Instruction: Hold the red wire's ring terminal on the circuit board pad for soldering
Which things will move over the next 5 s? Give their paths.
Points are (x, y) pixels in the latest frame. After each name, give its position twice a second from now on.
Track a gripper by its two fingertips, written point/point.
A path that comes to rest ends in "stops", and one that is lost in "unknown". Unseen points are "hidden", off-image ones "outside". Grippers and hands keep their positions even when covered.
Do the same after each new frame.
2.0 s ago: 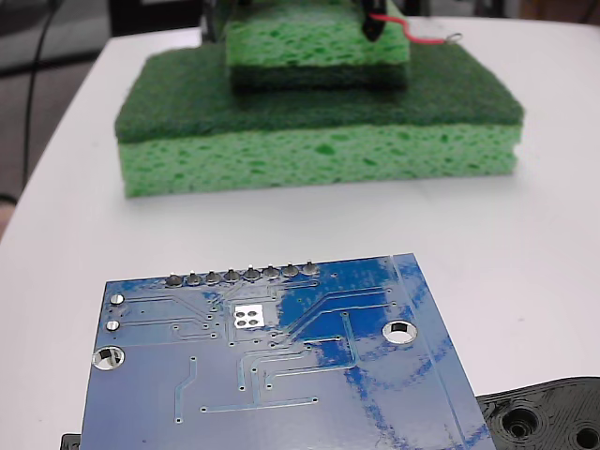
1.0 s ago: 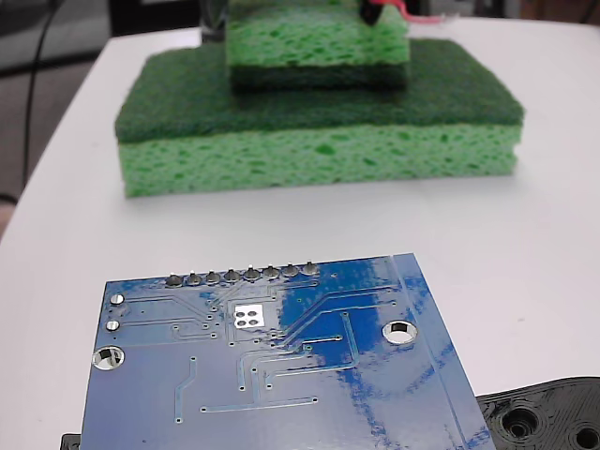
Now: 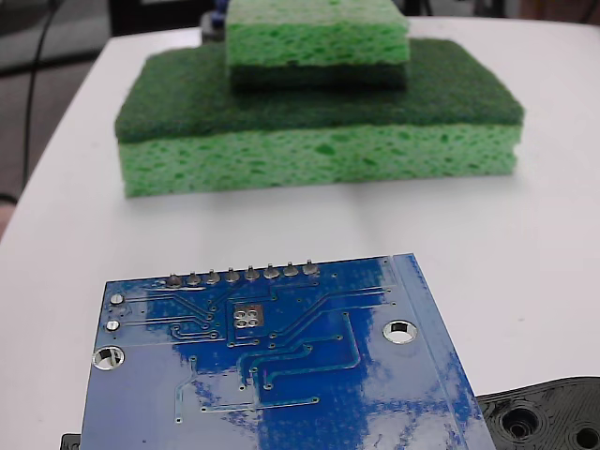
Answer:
red wire with ring terminal: hidden (328, 39) (129, 145) (179, 157) (193, 188) (208, 219) (219, 245) (217, 249) (215, 253) (224, 253) (234, 251)
black gripper: outside (67, 5)/(286, 28) (4, 39)/(161, 91) (39, 32)/(206, 99) (49, 49)/(219, 126) (59, 67)/(232, 154) (68, 81)/(242, 176) (68, 82)/(240, 181) (68, 84)/(239, 185) (72, 81)/(245, 184) (75, 76)/(251, 180)

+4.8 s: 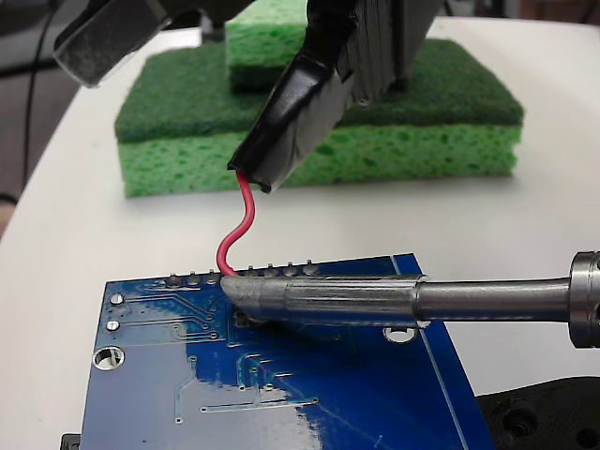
red wire with ring terminal: (234, 251) (232, 251) hidden hidden hidden hidden (441, 5) (436, 18) (431, 26) stops
black gripper: (75, 77)/(251, 181) (75, 76)/(251, 180) outside outside outside outside (228, 22)/(390, 16) (229, 34)/(389, 28) (228, 43)/(387, 36) stops

